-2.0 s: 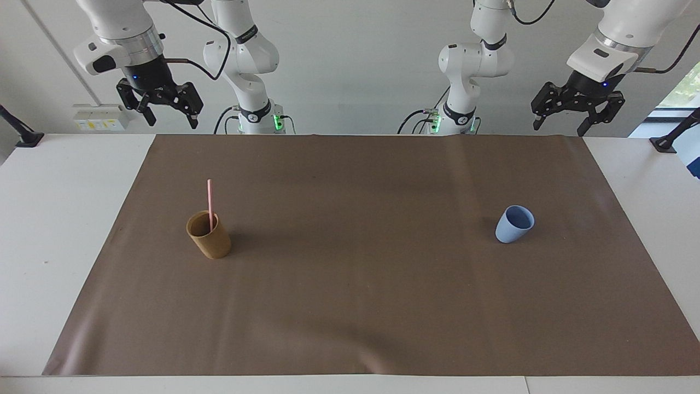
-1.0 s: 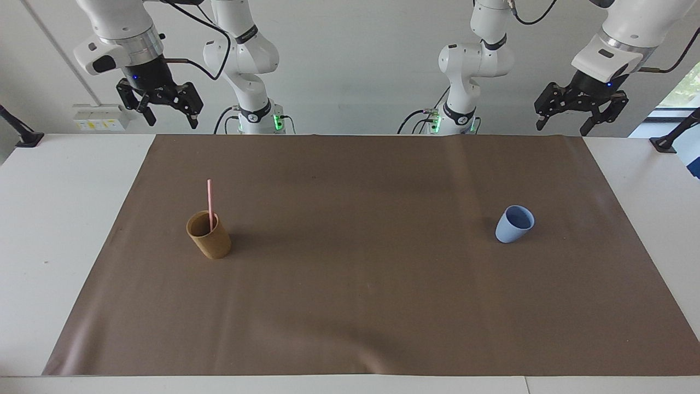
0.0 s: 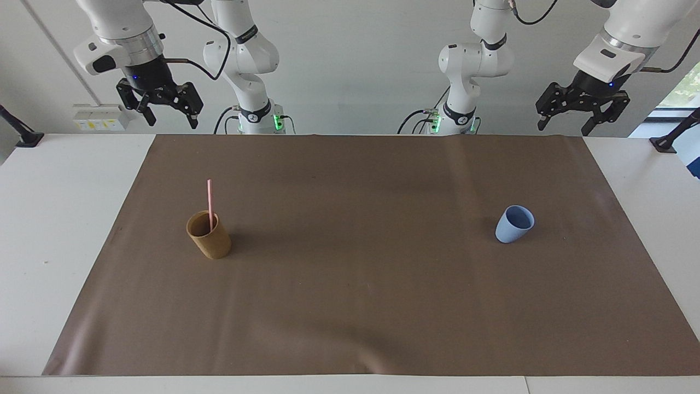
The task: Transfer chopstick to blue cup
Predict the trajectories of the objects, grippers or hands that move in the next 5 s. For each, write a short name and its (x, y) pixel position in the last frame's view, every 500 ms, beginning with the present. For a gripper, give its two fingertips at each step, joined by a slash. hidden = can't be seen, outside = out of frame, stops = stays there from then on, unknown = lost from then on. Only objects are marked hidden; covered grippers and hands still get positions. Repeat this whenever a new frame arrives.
robot's left gripper: (543, 128)/(584, 132) (543, 128)/(584, 132) (543, 128)/(584, 132) (543, 128)/(584, 132) (541, 128)/(582, 132) (539, 142)/(580, 147) (542, 181)/(580, 186) (526, 213)/(559, 217) (518, 220)/(549, 224) (520, 225)/(529, 226) (526, 223)/(527, 223)

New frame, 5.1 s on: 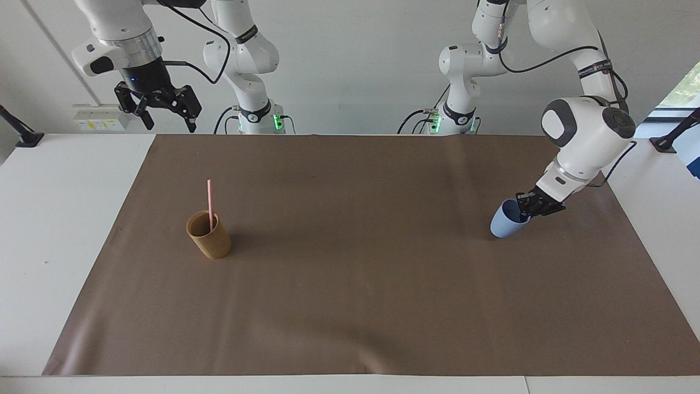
blue cup: (510, 218) (432, 211) (371, 206) (343, 208) stops
pink chopstick: (211, 214) (211, 214) (211, 214) (211, 214) (210, 213) (210, 213) (210, 213) (210, 213) (210, 214) (209, 213) (200, 190)
robot's left gripper: (522, 220)/(524, 220) (446, 212)/(447, 212) (373, 203)/(375, 203) (348, 208)/(350, 208) (343, 211)/(365, 210) (379, 184)/(413, 185) (472, 165)/(510, 169) (526, 141)/(565, 146) (528, 137)/(567, 142) stops
robot's right gripper: (153, 127)/(192, 130) (152, 127)/(192, 130) (149, 127)/(188, 130) (152, 127)/(191, 130) (161, 146)/(198, 149) (179, 182)/(213, 185) (191, 194)/(224, 196) (200, 195)/(221, 196) (207, 196)/(215, 196) (208, 194)/(211, 194) (196, 160)/(199, 161)

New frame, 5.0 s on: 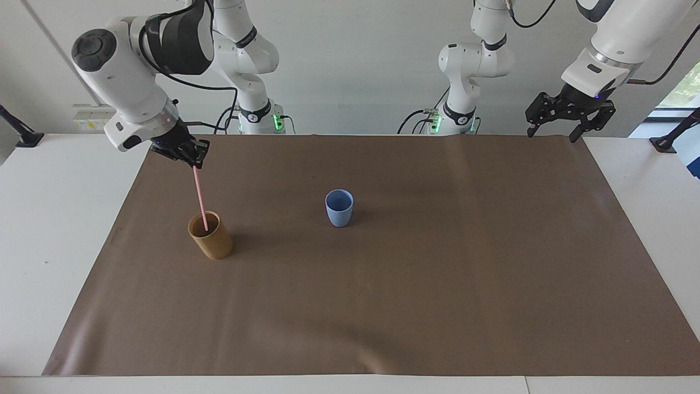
pink chopstick: (200, 193) (198, 154) (206, 143) (233, 139) (270, 136) (307, 135) (328, 147) (338, 165) (341, 180) (338, 189) (333, 193)
robot's right gripper: (196, 164)/(200, 164) (194, 124)/(197, 124) (204, 111)/(207, 112) (220, 108)/(223, 108) (269, 104)/(272, 104) (310, 105)/(313, 105) (331, 122)/(333, 123) (337, 136)/(340, 137) (344, 157)/(346, 158) (343, 161)/(345, 162) (311, 168)/(336, 175)

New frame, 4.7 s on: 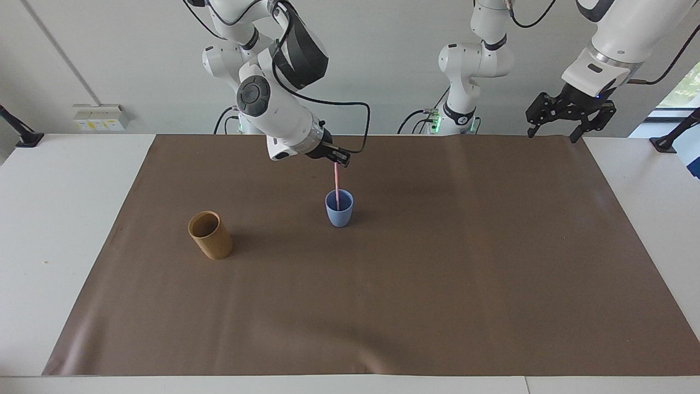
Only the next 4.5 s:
robot's left gripper: (533, 135)/(572, 140) (535, 136)/(575, 141) (543, 136)/(583, 141) (545, 133)/(585, 138) stops
robot's right gripper: (338, 160)/(346, 164) (291, 174)/(323, 181) (246, 173)/(285, 176) (211, 142)/(251, 147) (165, 114)/(202, 122) (162, 122)/(196, 129) (158, 123)/(194, 128) (159, 121)/(197, 127) (163, 116)/(201, 121) unknown

